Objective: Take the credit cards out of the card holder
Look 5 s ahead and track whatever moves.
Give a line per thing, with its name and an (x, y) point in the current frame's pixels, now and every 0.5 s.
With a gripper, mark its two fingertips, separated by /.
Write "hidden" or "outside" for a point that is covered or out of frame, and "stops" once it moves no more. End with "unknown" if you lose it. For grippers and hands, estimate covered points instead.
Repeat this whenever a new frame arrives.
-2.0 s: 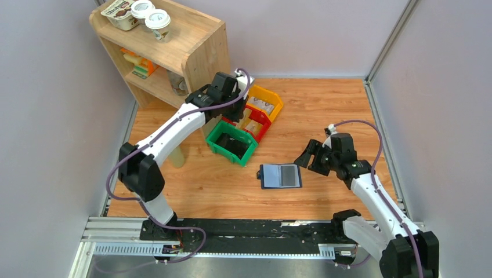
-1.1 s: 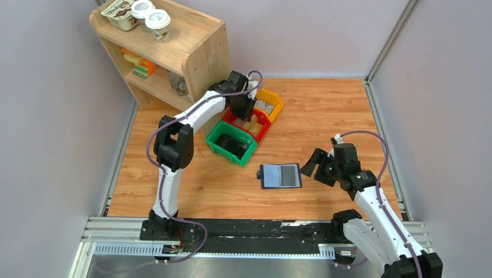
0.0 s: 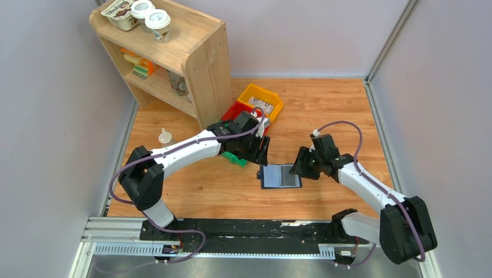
black credit card: (288, 176) (290, 176) (291, 176) (292, 176) (291, 176) (288, 174) (282, 173) (281, 173) stops
robot's left gripper: (256, 160)/(266, 164) (263, 177)/(271, 179) (267, 180)/(272, 181) (268, 180)/(273, 181) (268, 180)/(273, 181) (269, 182)/(273, 183) (270, 182)/(274, 183) (260, 176)/(267, 177) (278, 171)/(282, 171) (274, 179)/(274, 179) (273, 179)/(273, 179)
robot's right gripper: (291, 171)/(300, 174) (289, 174)/(297, 176) (287, 174)/(294, 176) (289, 169)/(297, 170) (290, 173)/(299, 175) (287, 170)/(292, 171) (278, 169)/(282, 170) (276, 173)/(281, 174) (283, 167)/(288, 169) (282, 172)/(286, 173) (283, 174)/(283, 174)

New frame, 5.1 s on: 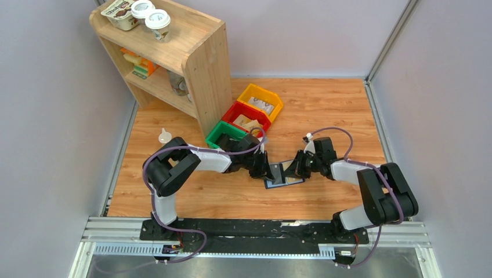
black credit card: (278, 174) (279, 173) (280, 172) (287, 169) (296, 161) (295, 156) (284, 161) (278, 163) (254, 149) (231, 134) (234, 138)
robot's left gripper: (273, 179)/(273, 179) (270, 179)/(270, 179) (270, 180)/(270, 180) (270, 180)/(270, 180) (269, 173)/(276, 173) (272, 136)/(278, 149) (274, 150)/(273, 164) (273, 161)/(273, 161) (248, 143)/(248, 143) (230, 132)/(230, 132) (234, 135)/(234, 135)
robot's right gripper: (283, 173)/(283, 173) (285, 170)/(285, 170) (283, 171)/(285, 172) (288, 168)/(288, 168) (301, 162)/(301, 162) (302, 154)/(302, 154) (285, 160)/(285, 160) (279, 160)/(280, 158) (282, 155)/(299, 145) (290, 154)/(308, 151) (293, 155)/(312, 154)

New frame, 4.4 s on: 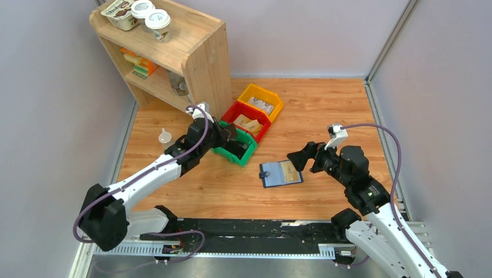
black credit card: (230, 134) (233, 137) (236, 140) (238, 142) stops
robot's left gripper: (229, 132)/(229, 132) (234, 133)/(234, 133) (234, 136)/(234, 136) (235, 142)/(239, 138) (232, 139)/(238, 133) (241, 144)/(249, 139) (277, 167)/(282, 166) (282, 172)/(285, 172) (279, 175)/(284, 173) (282, 172)/(286, 171) (284, 172)/(284, 172)
robot's right gripper: (289, 155)/(307, 151) (292, 155)/(311, 154) (294, 155)/(313, 155) (293, 156)/(313, 156) (295, 157)/(314, 157) (294, 160)/(314, 160) (296, 163)/(307, 165) (293, 166)/(297, 167) stops

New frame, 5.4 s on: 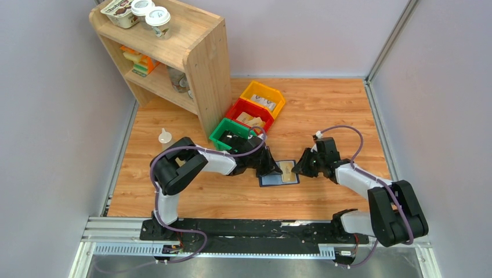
gold credit card: (287, 172) (281, 174) (277, 177) (277, 177) (277, 177) (277, 177) (277, 177) (277, 177) (277, 177) stops
robot's left gripper: (282, 172)/(282, 172) (274, 175)/(274, 175) (270, 178)/(270, 178) (271, 178)/(271, 178) (270, 179)/(272, 178) (270, 177)/(274, 175) (274, 170)/(276, 169) (269, 172)/(275, 169) (271, 175)/(278, 172) (273, 175)/(275, 174) (275, 172)/(275, 172)
robot's right gripper: (292, 170)/(294, 171) (291, 172)/(291, 172) (294, 174)/(294, 174) (285, 164)/(288, 165) (281, 173)/(283, 174) stops

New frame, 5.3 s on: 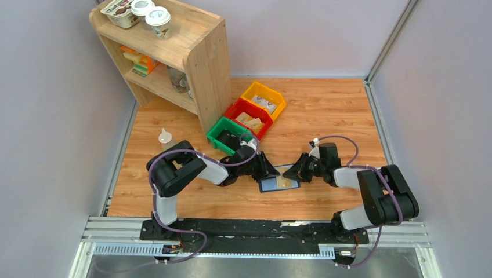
robot's right gripper: (284, 174)/(284, 175) (286, 174)/(287, 175) (297, 175)/(299, 177) (296, 177)/(298, 178) (295, 177)/(297, 178) (295, 177)/(296, 178) (294, 177)/(296, 177) (293, 176)/(295, 177) (292, 177)/(293, 178) (292, 177)/(293, 178) (289, 178)/(289, 178)

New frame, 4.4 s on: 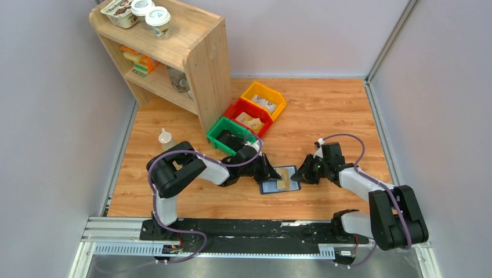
gold credit card: (283, 180) (282, 180) (282, 180) (282, 180) (279, 180) (278, 180) (278, 180) (275, 179) (272, 179) (266, 163) (258, 139)
robot's left gripper: (280, 177)/(280, 177) (280, 178)/(280, 178) (279, 178)/(279, 178) (279, 178)/(279, 177) (275, 178)/(275, 178) (275, 178)/(275, 178) (275, 177)/(275, 177) (274, 177)/(274, 177) (272, 178)/(272, 178) (267, 170)/(267, 170) (260, 132)/(260, 132)
robot's right gripper: (292, 177)/(293, 178) (290, 177)/(290, 177) (289, 180)/(289, 180) (289, 180)/(289, 180) (289, 180)/(289, 180) (288, 176)/(289, 176) (285, 179)/(285, 179) (285, 179)/(285, 179) (285, 179)/(285, 179) (286, 179)/(286, 179) (291, 167)/(298, 170)

